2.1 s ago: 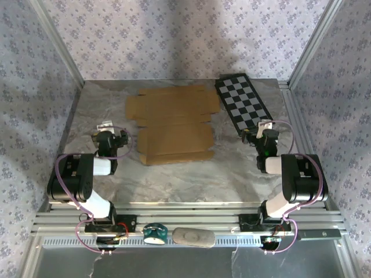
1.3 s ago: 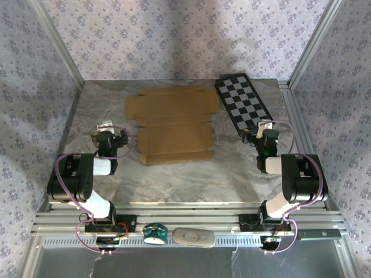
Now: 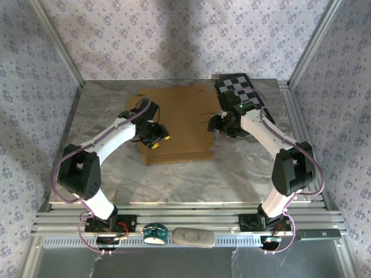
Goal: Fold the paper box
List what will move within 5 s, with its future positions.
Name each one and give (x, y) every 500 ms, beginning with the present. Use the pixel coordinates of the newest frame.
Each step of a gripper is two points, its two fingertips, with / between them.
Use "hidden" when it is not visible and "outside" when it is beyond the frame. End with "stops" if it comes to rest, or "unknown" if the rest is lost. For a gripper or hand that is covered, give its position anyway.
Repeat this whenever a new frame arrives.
brown cardboard box: (174, 123) (174, 123) (174, 123) (171, 130) (164, 139) (159, 142) (161, 130) (165, 104) (165, 109) (166, 113) (167, 118)
robot's left gripper: (158, 144)/(166, 138) (158, 169)/(165, 164) (146, 150)/(153, 143) (174, 143)/(180, 139) (152, 169)/(158, 164) (154, 163)/(161, 158) (154, 153)/(161, 147) (154, 70)/(158, 55) (158, 84)/(156, 62) (150, 88)/(149, 74) (149, 82)/(149, 82)
robot's right gripper: (212, 130)/(225, 134) (214, 122)/(226, 126) (212, 112)/(222, 117) (216, 113)/(225, 119) (215, 114)/(224, 120) (204, 121)/(213, 127) (204, 117)/(204, 117) (203, 88)/(203, 88) (200, 93)/(200, 93) (197, 96)/(197, 96) (198, 95)/(211, 91)

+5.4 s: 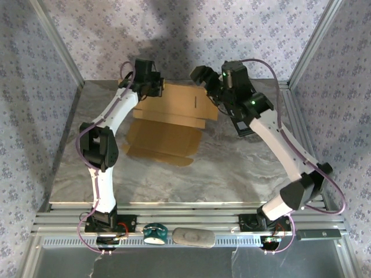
brown cardboard box: (168, 121) (173, 124) (173, 125) (174, 127) (178, 128) (192, 128) (203, 128) (202, 127) (201, 127) (200, 126) (195, 126)
robot's left gripper: (162, 83)/(162, 83) (171, 87)/(171, 87) (173, 90)/(173, 90) (173, 91)/(173, 91) (175, 98)/(178, 86) (146, 91)/(153, 81) (161, 104)/(169, 95) (162, 100)/(170, 91) (165, 103)/(172, 94) (170, 98)/(171, 97) (169, 94)/(169, 94)
robot's right gripper: (194, 75)/(206, 90) (182, 84)/(185, 100) (186, 86)/(186, 96) (186, 94)/(186, 98) (194, 96)/(194, 96) (208, 96)/(208, 96) (211, 95)/(211, 95) (210, 94)/(210, 94) (211, 94)/(211, 94) (211, 94)/(211, 94) (204, 91)/(208, 103)

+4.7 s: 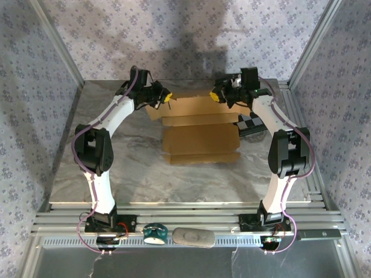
brown cardboard box: (200, 126) (192, 126) (188, 128) (189, 127) (189, 127) (189, 126) (189, 128) (188, 129) (190, 127) (192, 120) (191, 116)
robot's left gripper: (170, 96)/(170, 96) (166, 94)/(166, 94) (165, 94)/(165, 94) (166, 93)/(166, 93) (165, 92)/(165, 92) (166, 92)/(166, 92) (166, 94)/(166, 94) (165, 94)/(165, 94) (164, 94)/(164, 94) (145, 106)/(152, 96) (148, 125)/(156, 118)
robot's right gripper: (211, 94)/(211, 95) (197, 88)/(199, 100) (195, 88)/(196, 98) (196, 88)/(208, 88) (196, 84)/(211, 82) (186, 102)/(189, 115) (191, 85)/(190, 96) (195, 92)/(193, 105) (191, 88)/(189, 95) (194, 88)/(194, 88) (194, 81)/(194, 81)

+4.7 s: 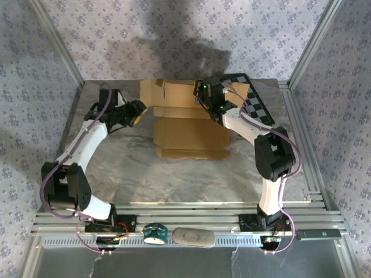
brown cardboard box: (192, 117) (190, 115) (190, 114) (190, 113) (190, 113) (190, 113) (190, 114) (190, 108) (191, 101) (192, 97) (195, 95)
robot's left gripper: (140, 117)/(146, 109) (147, 121)/(156, 115) (149, 117)/(157, 113) (156, 113)/(159, 111) (160, 116)/(163, 116) (143, 104)/(151, 100) (135, 115)/(138, 110) (142, 111)/(144, 107) (149, 103)/(152, 102) (153, 98)/(159, 98) (159, 88)/(165, 91)
robot's right gripper: (196, 83)/(196, 83) (194, 82)/(194, 82) (193, 80)/(193, 80) (194, 80)/(194, 80) (193, 81)/(193, 81) (194, 82)/(194, 82) (194, 83)/(194, 83) (196, 73)/(196, 73) (205, 66)/(205, 66) (210, 58)/(210, 58) (213, 60)/(213, 60)

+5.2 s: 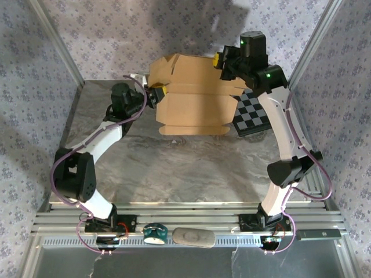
brown cardboard box: (196, 94) (200, 95) (199, 96) (201, 96) (206, 100) (209, 102) (209, 102) (210, 102) (210, 103) (205, 105) (197, 109)
robot's left gripper: (163, 87)/(165, 88) (172, 96)/(179, 99) (175, 94)/(182, 95) (171, 99)/(179, 101) (139, 99)/(146, 100) (154, 91)/(163, 93) (153, 87)/(162, 90) (151, 88)/(162, 92) (163, 89)/(166, 89) (159, 89)/(160, 89) (137, 101)/(152, 99)
robot's right gripper: (215, 59)/(215, 59) (214, 62)/(214, 62) (213, 64)/(213, 64) (215, 62)/(215, 62) (212, 64)/(212, 64) (212, 60)/(212, 60) (212, 61)/(212, 61) (211, 62)/(211, 62) (209, 63)/(209, 63) (202, 74)/(202, 74) (194, 76)/(194, 76)

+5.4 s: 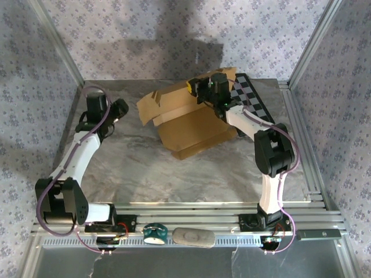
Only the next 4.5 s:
brown cardboard box: (190, 113) (187, 119) (189, 121) (191, 123) (185, 123) (174, 114) (175, 112) (174, 111) (175, 111) (177, 109)
robot's left gripper: (113, 111)/(123, 104) (122, 122)/(129, 114) (127, 120)/(134, 112) (135, 116)/(138, 114) (122, 118)/(128, 116) (113, 120)/(119, 116) (118, 130)/(124, 127) (119, 127)/(125, 124) (129, 124)/(136, 122) (136, 120)/(143, 119)
robot's right gripper: (187, 83)/(187, 83) (184, 96)/(184, 96) (185, 101)/(185, 101) (183, 96)/(183, 96) (172, 96)/(172, 96) (170, 97)/(170, 97) (168, 92)/(168, 92) (164, 89)/(164, 89) (164, 89)/(164, 89) (167, 87)/(167, 87)

